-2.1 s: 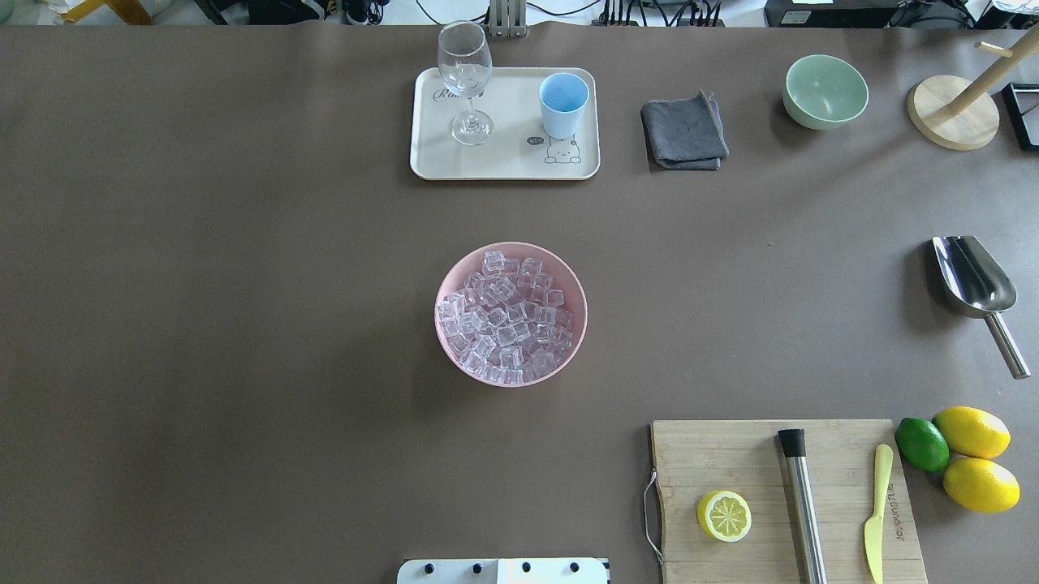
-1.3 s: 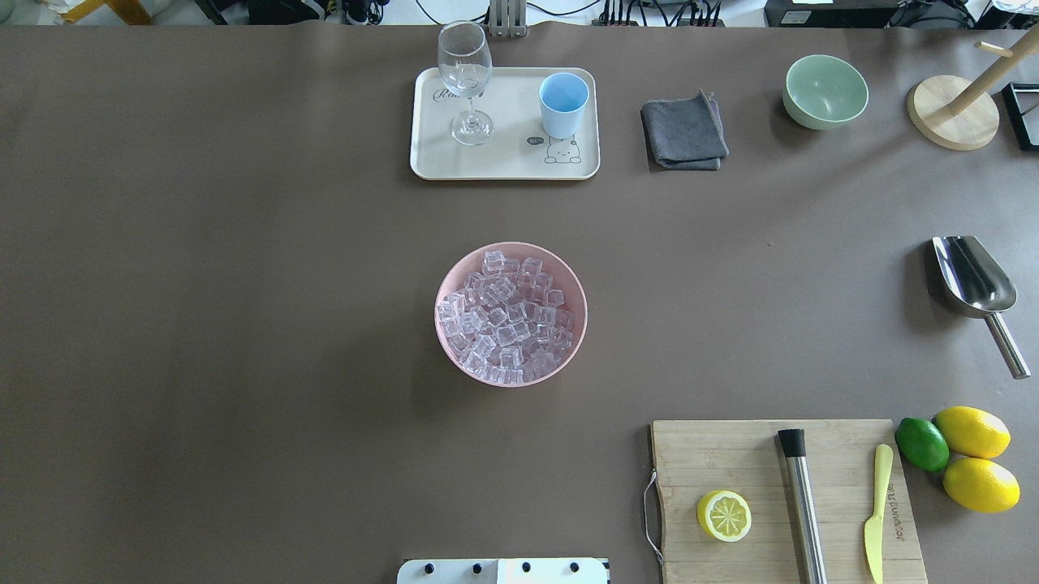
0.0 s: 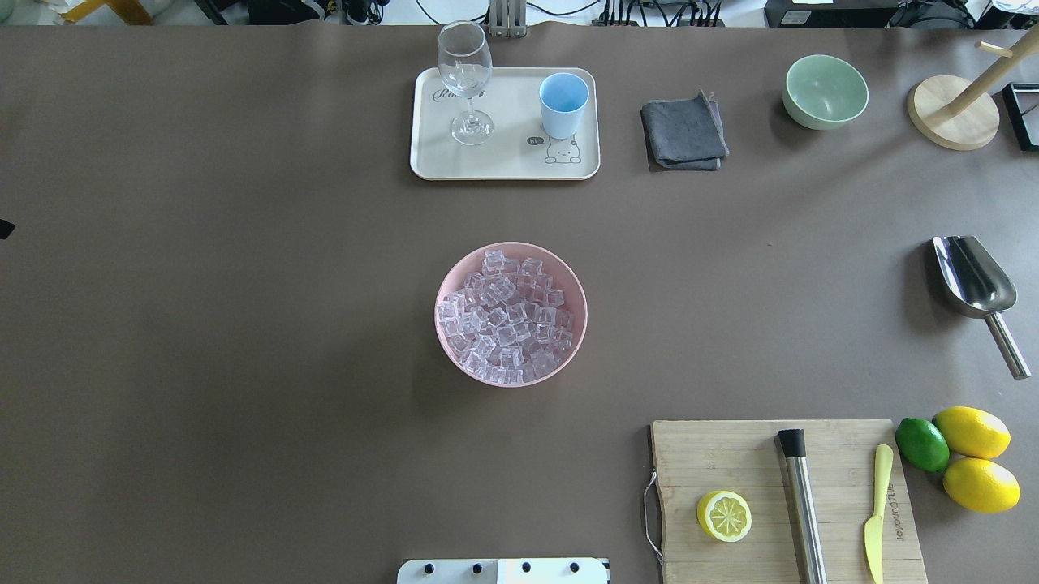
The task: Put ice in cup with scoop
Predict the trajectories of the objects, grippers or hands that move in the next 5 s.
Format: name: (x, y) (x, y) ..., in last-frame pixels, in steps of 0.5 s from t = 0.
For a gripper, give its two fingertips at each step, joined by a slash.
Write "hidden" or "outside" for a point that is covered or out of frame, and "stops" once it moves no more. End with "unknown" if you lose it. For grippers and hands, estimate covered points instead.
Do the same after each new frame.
robot's left gripper: outside/(13, 234) (81, 181)/(114, 223) (184, 193)/(201, 244) (242, 206)/(248, 264) (326, 261)/(322, 320) (386, 267)/(371, 324) (398, 273)/(384, 328) (423, 289)/(411, 345) (436, 299)/(428, 356) (436, 302)/(429, 359) (438, 308)/(437, 365)
robot's right gripper: outside outside outside outside (1034, 295)/outside (1000, 310)/outside (973, 329)/(1028, 330) (986, 350)/(1037, 347) (990, 356)/(1035, 354) (984, 357)/(1020, 355) (993, 362)/(1008, 361)

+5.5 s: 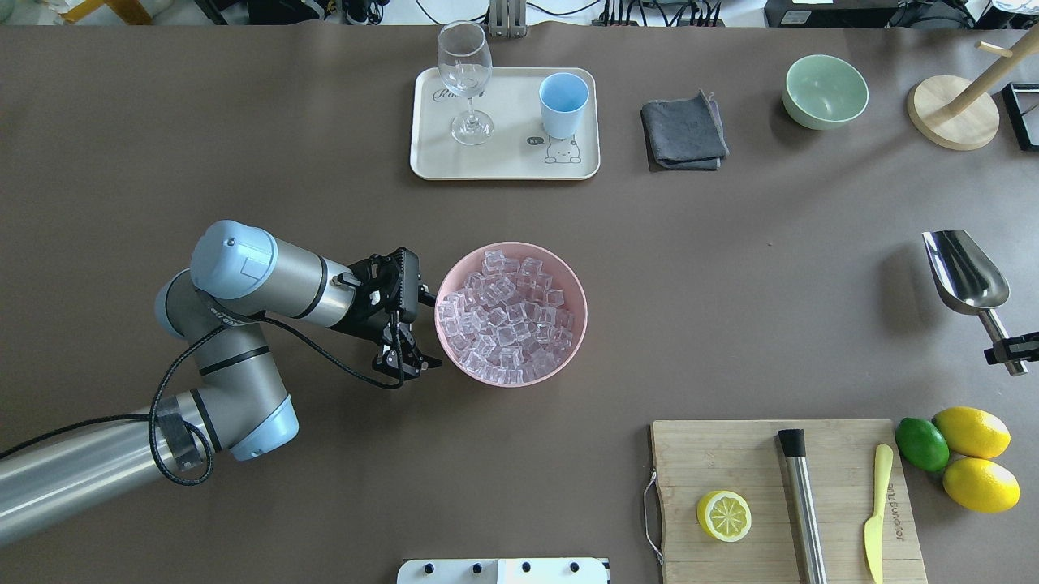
metal scoop: (972, 287) (947, 269) (892, 240) (799, 202) (719, 215) (657, 258) (633, 302) (622, 298) (610, 294) (588, 302) (564, 315)
robot's right gripper: (988, 358)/(1001, 357) (968, 334)/(980, 330) (931, 306)/(942, 298) (851, 277)/(860, 267) (752, 273)/(757, 257) (742, 294)/(743, 277) (736, 305)/(736, 287) (703, 283)/(703, 265) (679, 270)/(679, 252) (664, 289)/(662, 272) (641, 297)/(639, 281)

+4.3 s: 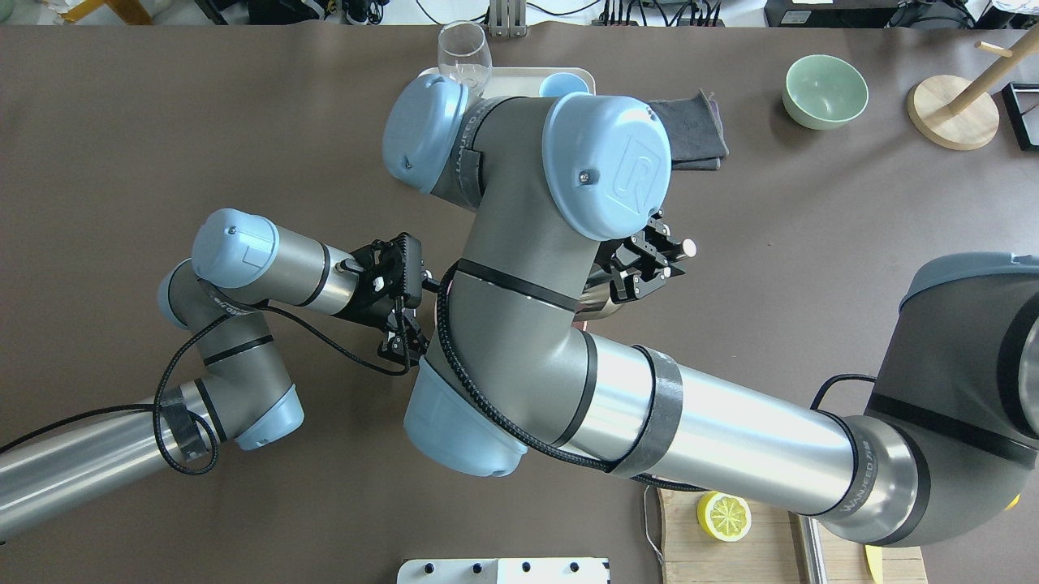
metal scoop: (601, 295) (575, 310) (555, 318) (551, 318) (553, 317) (554, 317) (555, 318) (558, 313) (563, 303) (571, 294) (579, 285)
pink bowl of ice: hidden (511, 315) (511, 315) (514, 313) (520, 311) (527, 309) (533, 307) stops
small heap of clear ice cubes: hidden hidden hidden hidden hidden hidden (511, 313) (520, 310) (531, 303) (537, 293) (543, 282)
robot's left gripper: (442, 293)/(442, 349) (442, 292)/(443, 348) (443, 292)/(444, 348) (448, 289)/(449, 345) (451, 288)/(452, 344) (451, 288)/(453, 344) (463, 281)/(465, 337) stops
robot's right gripper: (670, 281)/(669, 264) (652, 294)/(650, 278) (633, 299)/(631, 284) (637, 306)/(634, 291) (658, 322)/(655, 307) (653, 334)/(652, 319) (650, 331)/(650, 316) (650, 324)/(651, 310) (657, 324)/(658, 310) (662, 323)/(664, 309) (666, 316)/(669, 302)

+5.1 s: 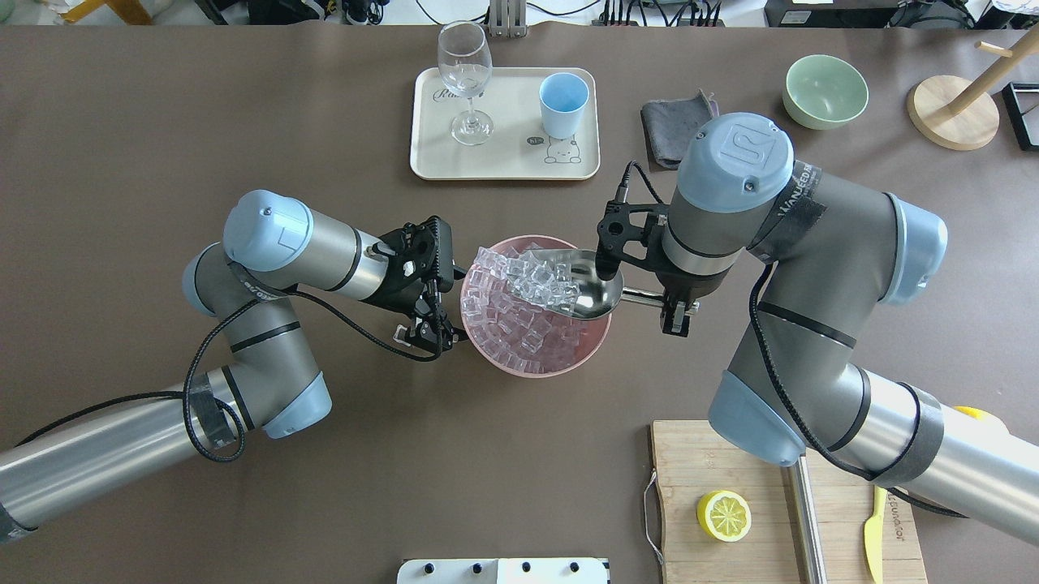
metal scoop: (580, 284) (590, 272) (629, 231) (781, 147) (847, 116) (830, 85) (796, 60) (762, 53) (678, 64) (649, 80) (641, 86)
small heap of clear ice cubes: (544, 281) (550, 265) (592, 223) (748, 132) (817, 101) (801, 71) (767, 47) (732, 41) (647, 49) (620, 73) (608, 83)
robot's left gripper: (461, 281)/(464, 337) (451, 287)/(453, 342) (434, 294)/(433, 349) (402, 286)/(400, 341) (306, 250)/(316, 301) (153, 205)/(191, 239) outside/(53, 191) outside outside outside outside
robot's right gripper: (667, 315)/(669, 301) (681, 293)/(684, 279) (753, 246)/(758, 233) (851, 199)/(858, 190) (903, 180)/(911, 172) (882, 145)/(890, 136) (818, 121)/(827, 112) (770, 125)/(780, 117) (717, 132)/(727, 125) (697, 142)/(707, 133) (699, 154)/(708, 144)

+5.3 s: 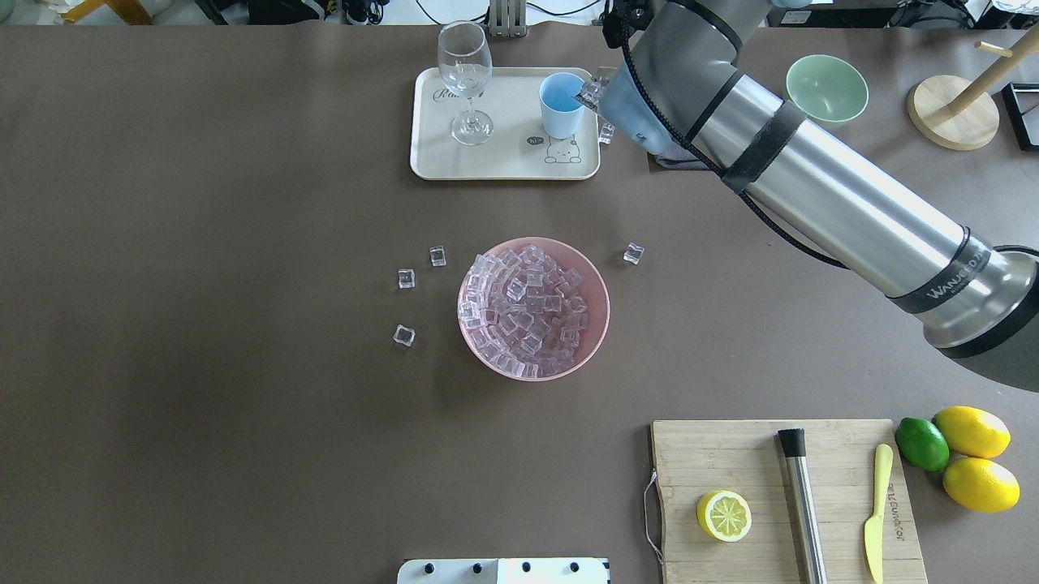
metal scoop: (636, 89) (636, 89) hidden hidden hidden hidden (625, 78) hidden hidden (844, 131) (974, 201)
small heap of clear ice cubes: (601, 89) (596, 92) hidden hidden hidden hidden (557, 97) stops
robot's right gripper: (698, 145)/(707, 135) (699, 137)/(707, 127) (702, 132)/(710, 121) (699, 122)/(707, 112) (696, 112)/(705, 100) (699, 108)/(707, 96) (699, 99)/(706, 87) (700, 96)/(707, 84) (747, 138)/(755, 125) (889, 207)/(903, 198) (1010, 285)/(1025, 282)

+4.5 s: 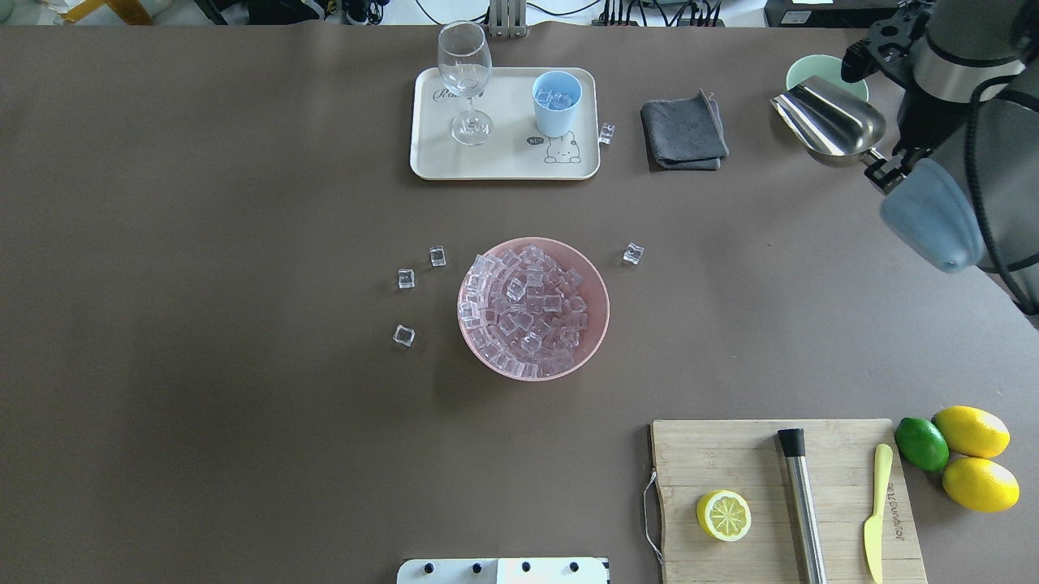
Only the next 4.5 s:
metal scoop: (844, 131) (980, 204) (1012, 248) (1017, 276) stops
robot's right gripper: (895, 210)/(910, 202) (1013, 288)/(1028, 285) (1037, 323)/outside outside (1032, 331)/outside (1037, 309)/outside outside outside outside outside

